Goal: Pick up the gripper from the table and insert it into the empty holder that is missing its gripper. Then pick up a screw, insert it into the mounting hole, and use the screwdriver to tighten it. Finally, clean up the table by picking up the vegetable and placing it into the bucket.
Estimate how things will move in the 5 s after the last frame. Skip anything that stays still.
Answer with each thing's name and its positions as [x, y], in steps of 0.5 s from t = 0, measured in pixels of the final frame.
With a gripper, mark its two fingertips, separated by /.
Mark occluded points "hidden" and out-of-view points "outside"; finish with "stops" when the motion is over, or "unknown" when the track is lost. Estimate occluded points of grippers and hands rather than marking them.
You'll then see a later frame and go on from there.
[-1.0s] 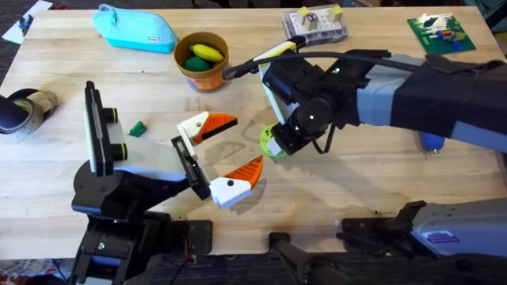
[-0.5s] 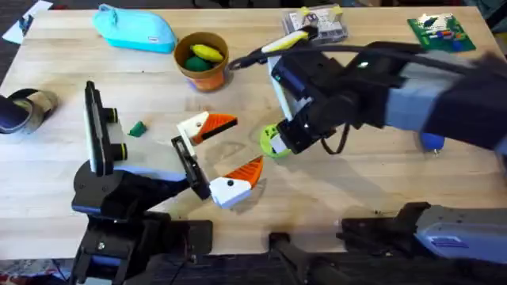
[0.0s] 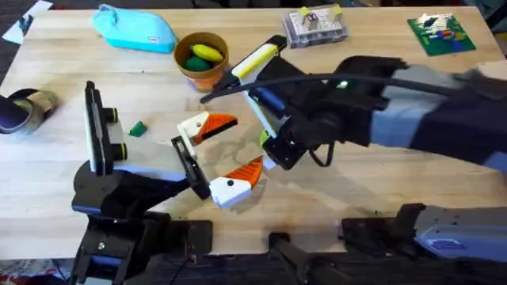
robot's right gripper: [271, 155]/[280, 147] [268, 156]/[276, 147] [273, 153]/[273, 153] [285, 138]/[285, 138] [268, 89]/[268, 89] [222, 88]/[222, 88] [200, 116]/[200, 116] [198, 119]/[198, 119] stops

